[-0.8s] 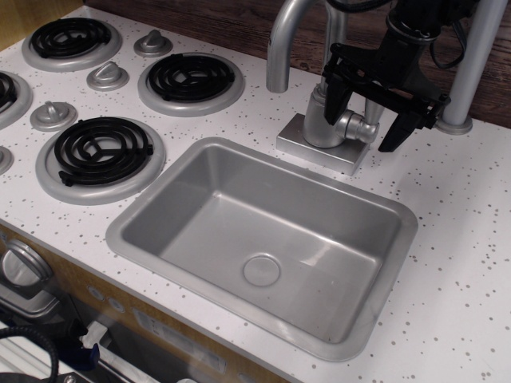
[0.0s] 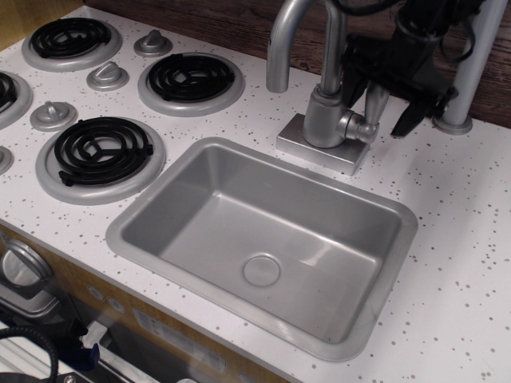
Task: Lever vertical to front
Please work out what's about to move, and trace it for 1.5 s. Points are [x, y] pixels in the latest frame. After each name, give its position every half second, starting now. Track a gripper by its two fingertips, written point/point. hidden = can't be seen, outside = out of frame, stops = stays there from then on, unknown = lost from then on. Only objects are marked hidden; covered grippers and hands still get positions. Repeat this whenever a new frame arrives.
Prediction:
silver faucet lever: [373, 111] [373, 111] [366, 121] [358, 139]
black gripper: [347, 107]/[395, 135] [365, 85]/[399, 107] [359, 101]/[385, 117] [351, 134]/[369, 143]

